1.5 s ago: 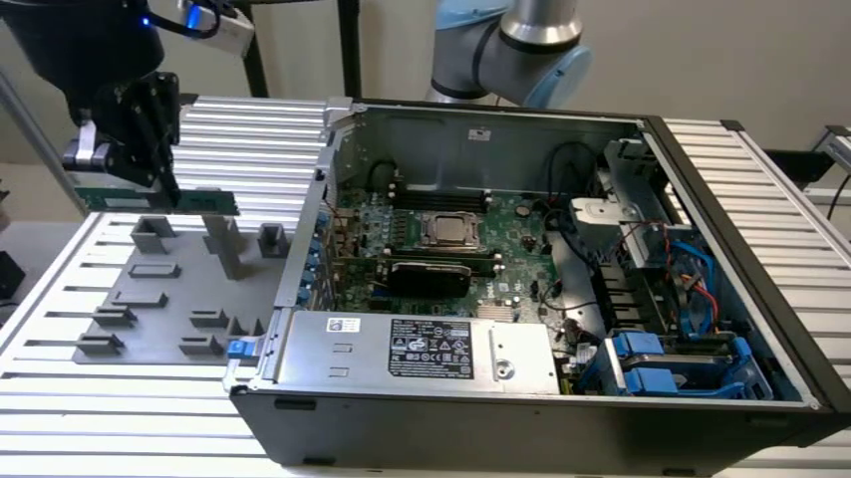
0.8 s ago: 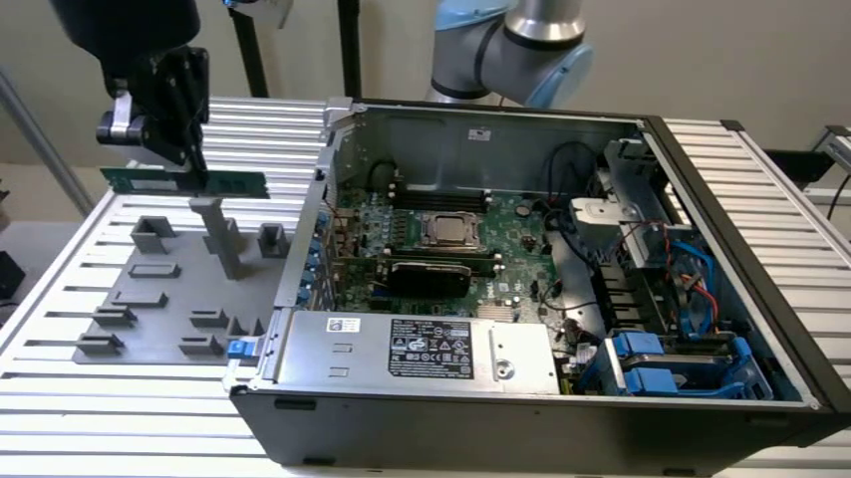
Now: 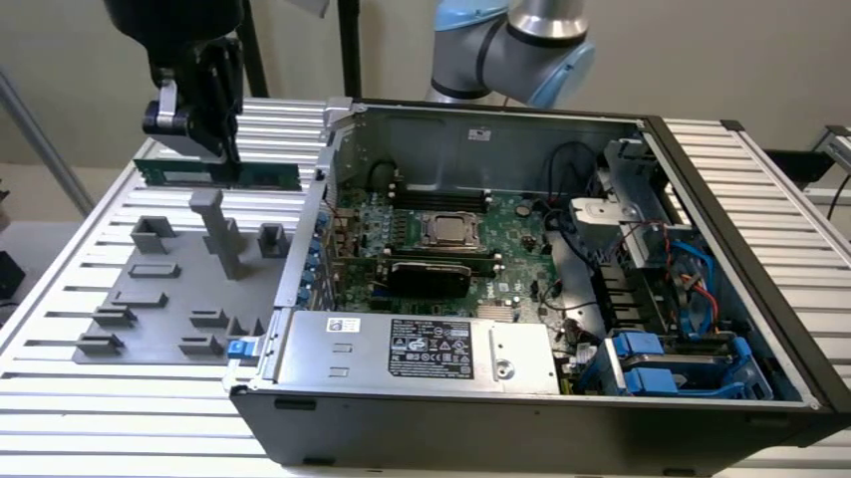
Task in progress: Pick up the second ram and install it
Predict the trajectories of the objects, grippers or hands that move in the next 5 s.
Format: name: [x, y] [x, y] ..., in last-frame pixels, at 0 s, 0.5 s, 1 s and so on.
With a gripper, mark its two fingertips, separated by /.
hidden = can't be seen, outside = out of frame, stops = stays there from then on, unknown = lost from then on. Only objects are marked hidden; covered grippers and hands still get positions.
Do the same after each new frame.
green RAM stick: [218, 175] [239, 173] [261, 170] [279, 166] [295, 161] [310, 155] [328, 150] [346, 145] [369, 142] [394, 141] [413, 140]
gripper: [230, 175]/[229, 177] [252, 172]/[251, 175] [273, 170]/[272, 173] [290, 167]/[290, 170] [306, 162]/[305, 165] [319, 156]/[319, 159] [333, 150]/[333, 152] [353, 145]/[353, 148] [378, 143]/[377, 145] [402, 142]/[402, 144] [421, 141]/[421, 143]

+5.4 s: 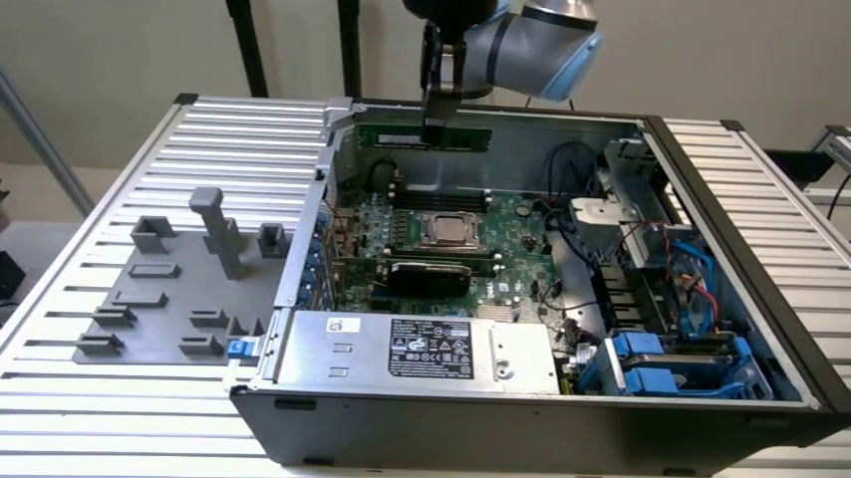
green RAM stick: [425, 138] [435, 137] [443, 138] [450, 143] [456, 149] [456, 154] [456, 154] [456, 154] [456, 156] [455, 159] [453, 166]
gripper: [431, 139]/[431, 141] [440, 136]/[440, 138] [449, 139]/[449, 141] [455, 144]/[455, 146] [461, 149]/[461, 151] [461, 155]/[461, 156] [461, 155]/[461, 157] [461, 155]/[461, 157] [461, 155]/[461, 157] [460, 160]/[460, 162] [457, 167]/[457, 169]

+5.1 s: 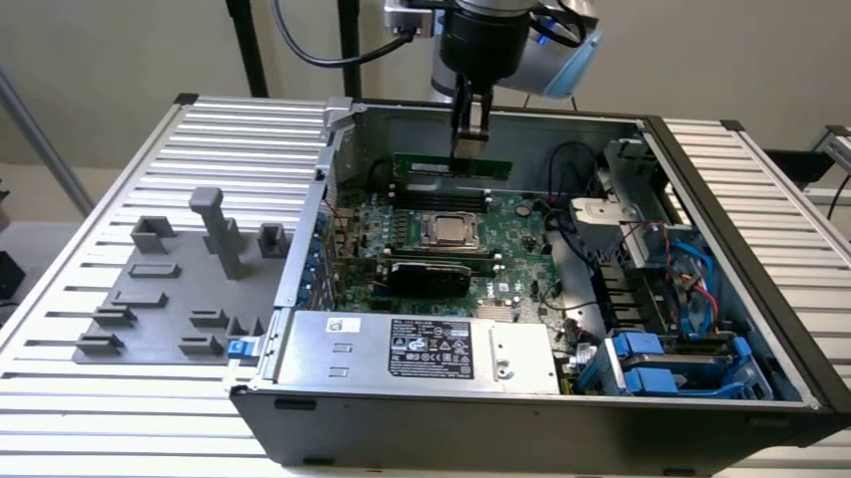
green RAM stick: [452, 167] [449, 173] [448, 179] [447, 185] [446, 190] [445, 196] [445, 202] [445, 209] [444, 217] [444, 224] [444, 231]
gripper: [457, 168]/[457, 170] [455, 175]/[455, 176] [453, 181]/[453, 182] [452, 187]/[452, 189] [451, 193]/[451, 194] [450, 198]/[450, 200] [450, 204]/[450, 206] [449, 210]/[449, 212] [449, 218]/[449, 220] [448, 226]/[448, 228] [448, 232]/[448, 234]

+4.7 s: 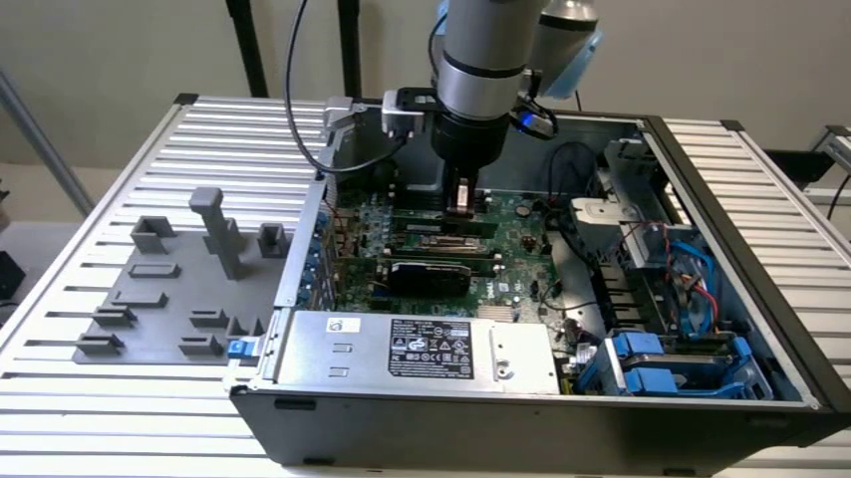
green RAM stick: [444, 227] [443, 234] [443, 240] [443, 242] stops
gripper: [448, 229]/[448, 231] [448, 235]/[448, 237] [448, 240]/[448, 242] [448, 243]/[448, 245] stops

